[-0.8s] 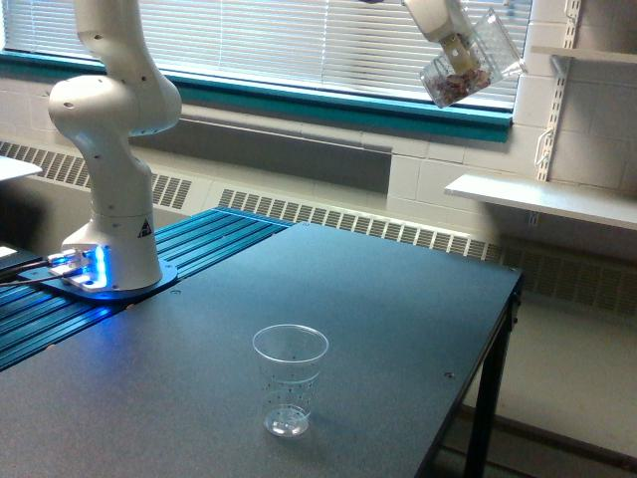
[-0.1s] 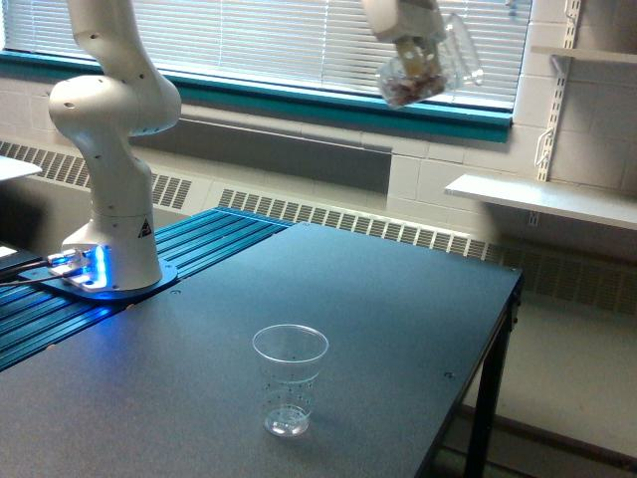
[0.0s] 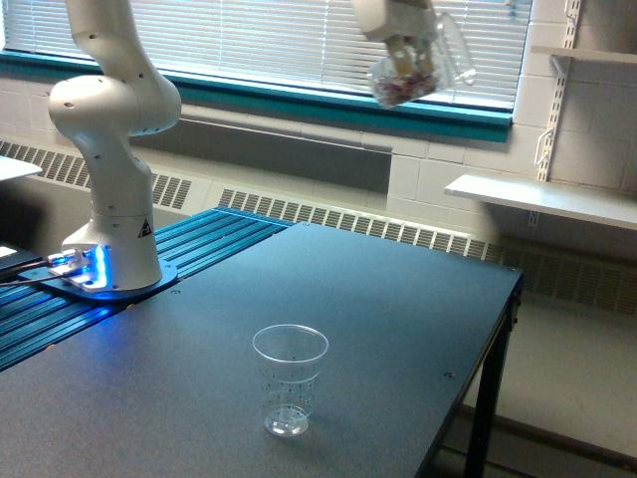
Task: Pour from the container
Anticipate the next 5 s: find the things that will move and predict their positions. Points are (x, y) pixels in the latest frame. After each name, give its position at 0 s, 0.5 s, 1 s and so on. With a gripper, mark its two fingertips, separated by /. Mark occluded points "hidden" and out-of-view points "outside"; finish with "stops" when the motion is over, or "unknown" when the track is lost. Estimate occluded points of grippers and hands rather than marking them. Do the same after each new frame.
clear plastic container: (421, 64) (372, 90) (325, 117) (288, 149) (258, 171) (254, 193) (273, 218) (276, 240) (273, 249) (283, 248) (279, 248)
red and white candy cluster: (412, 88) (361, 109) (313, 132) (282, 164) (254, 186) (250, 206) (269, 231) (273, 254) (272, 263) (281, 261) (277, 260)
red and white candy cluster: (395, 91) (348, 109) (304, 129) (274, 158) (247, 178) (243, 196) (262, 218) (264, 240) (262, 247) (271, 246) (268, 244)
gripper: (415, 75)/(418, 75) (362, 95)/(366, 95) (315, 126)/(320, 126) (277, 163)/(282, 162) (247, 175)/(253, 174) (237, 196)/(243, 195) (266, 219)/(271, 218) (262, 241)/(267, 240) (259, 248)/(265, 246) (269, 246)/(274, 244) (270, 246)/(276, 244)

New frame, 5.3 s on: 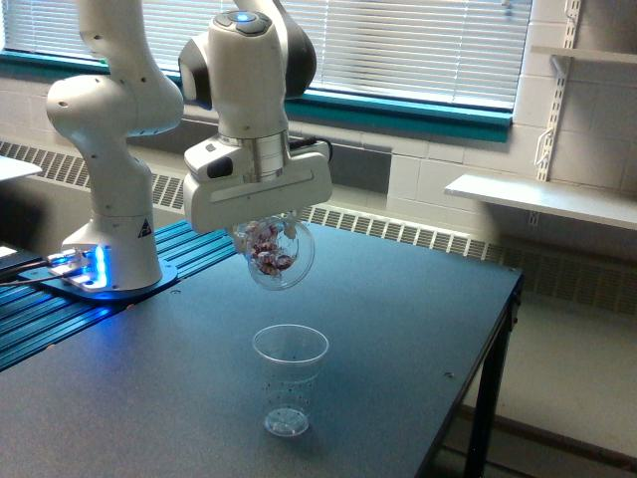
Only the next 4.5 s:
clear plastic container: (275, 248) (272, 251) (269, 254) (275, 259) (279, 261) (280, 261) (282, 257) (284, 257) (283, 260) (283, 262)
red and white candy cluster: (273, 261) (270, 264) (267, 268) (278, 295) (287, 363) (285, 418) (285, 419) (285, 420) (286, 423) (289, 426)
red and white candy cluster: (264, 243) (261, 246) (258, 249) (266, 256) (270, 262) (272, 260) (276, 259) (280, 276) (286, 345) (289, 406)
gripper: (263, 244)/(268, 242) (256, 243)/(261, 242) (258, 247)/(264, 245) (264, 250)/(270, 249) (268, 253)/(274, 252) (272, 253)/(278, 251) (273, 245)/(278, 244) (274, 245)/(279, 244) (275, 249)/(281, 248) (275, 251)/(281, 250)

